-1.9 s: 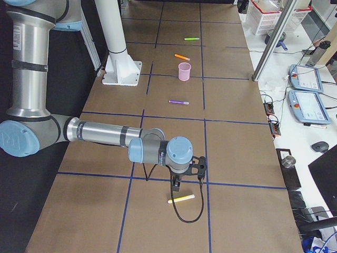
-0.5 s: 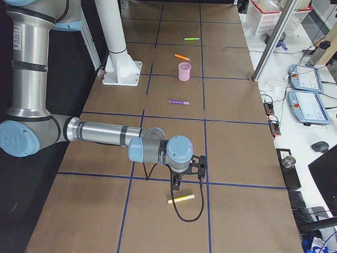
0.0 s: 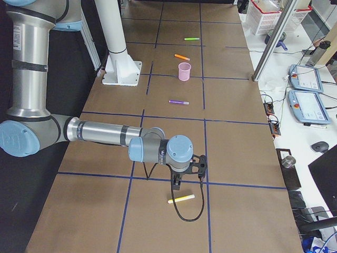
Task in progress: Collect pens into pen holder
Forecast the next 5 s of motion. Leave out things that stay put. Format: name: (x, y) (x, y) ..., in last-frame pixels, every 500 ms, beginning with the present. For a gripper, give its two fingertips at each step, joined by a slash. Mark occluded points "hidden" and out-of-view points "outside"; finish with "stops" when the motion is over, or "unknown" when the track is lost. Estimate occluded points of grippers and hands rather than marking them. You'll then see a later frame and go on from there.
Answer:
robot's left gripper: outside outside outside (199, 3)/(197, 8) (197, 17)/(196, 23) (196, 26)/(196, 32) (197, 30)/(198, 36) (197, 33)/(198, 39) (196, 35)/(197, 40) (195, 36)/(196, 41) (195, 37)/(195, 41)
robot's right gripper: (180, 164)/(177, 184) (182, 162)/(180, 181) (186, 158)/(186, 178) (194, 155)/(194, 174) stops

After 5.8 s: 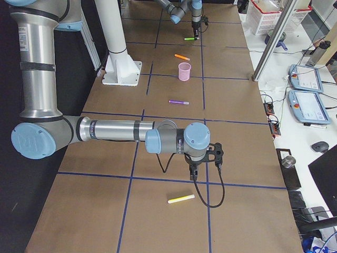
green marker pen: (192, 39) (194, 37) (197, 35) (200, 36) (202, 38) (197, 45) (193, 51) (192, 55) (192, 60) (189, 65) (186, 70)
robot's left gripper: (195, 39)/(195, 40) (195, 39)/(195, 40) (203, 34)/(203, 35) (208, 33)/(207, 34) (204, 39)/(203, 39) (198, 45)/(196, 45) (195, 50)/(193, 51) (196, 53)/(194, 54) (195, 58)/(194, 58) (193, 60)/(191, 61) (191, 61)/(188, 62)

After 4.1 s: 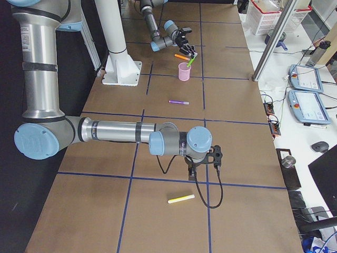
green marker pen: (192, 60) (189, 66) (185, 71) stops
robot's left gripper: (195, 58)/(193, 59) (192, 61)/(190, 61) (192, 61)/(187, 62) (193, 58)/(184, 60) (197, 51)/(188, 54) (199, 42)/(192, 46) (199, 33)/(194, 39) (199, 31)/(194, 37) stops
robot's right gripper: (191, 156)/(191, 175) (191, 157)/(191, 175) (191, 157)/(191, 175) (191, 157)/(191, 175) (191, 157)/(191, 175) (191, 157)/(191, 175) (191, 167)/(193, 186) (191, 176)/(193, 194) (187, 181)/(191, 198) (184, 187)/(189, 204) (185, 187)/(190, 204)

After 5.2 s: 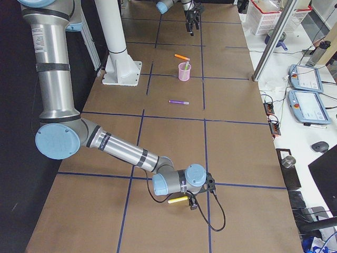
yellow marker pen: (181, 199) (181, 199) (181, 199) (184, 194) (192, 179) (200, 164) (208, 133) (215, 90) (211, 66) (198, 58) (190, 57)
robot's right gripper: (186, 186)/(191, 204) (186, 188)/(190, 204) (186, 189)/(190, 203) (187, 195)/(188, 198) (189, 190)/(190, 193) (202, 167)/(203, 170) (219, 132)/(220, 134) (229, 83)/(230, 86) (214, 56)/(215, 58) (197, 49)/(198, 52) (194, 54)/(195, 56)

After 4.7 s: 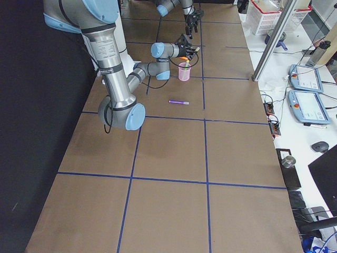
yellow marker pen: (192, 55) (189, 59) (187, 64) (185, 67) hidden hidden hidden hidden hidden hidden hidden
robot's left gripper: (196, 33)/(191, 39) (196, 33)/(191, 40) (196, 33)/(191, 40) (195, 34)/(190, 40) (193, 37)/(188, 44) (190, 42)/(186, 49) (189, 47)/(185, 54) (188, 50)/(185, 57) (188, 54)/(185, 61) (187, 55)/(184, 62) (186, 56)/(184, 62)
robot's right gripper: (195, 50)/(197, 52) (192, 56)/(193, 58) (190, 58)/(191, 60) (187, 55)/(191, 62) (188, 54)/(193, 64) (195, 67)/(197, 79) (198, 77)/(198, 89) (198, 80)/(196, 91) stops

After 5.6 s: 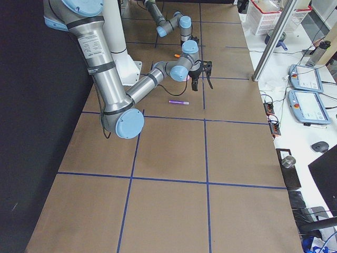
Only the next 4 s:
orange marker pen: (182, 57) (186, 52) (190, 46) (193, 43) hidden hidden hidden hidden hidden
robot's left gripper: (186, 58)/(185, 61) (185, 59)/(185, 60) (191, 53)/(190, 54) (198, 39)/(197, 40) (200, 42)/(198, 42) (195, 48)/(193, 48) (193, 53)/(192, 53) (193, 56)/(191, 57) (190, 59)/(189, 60)

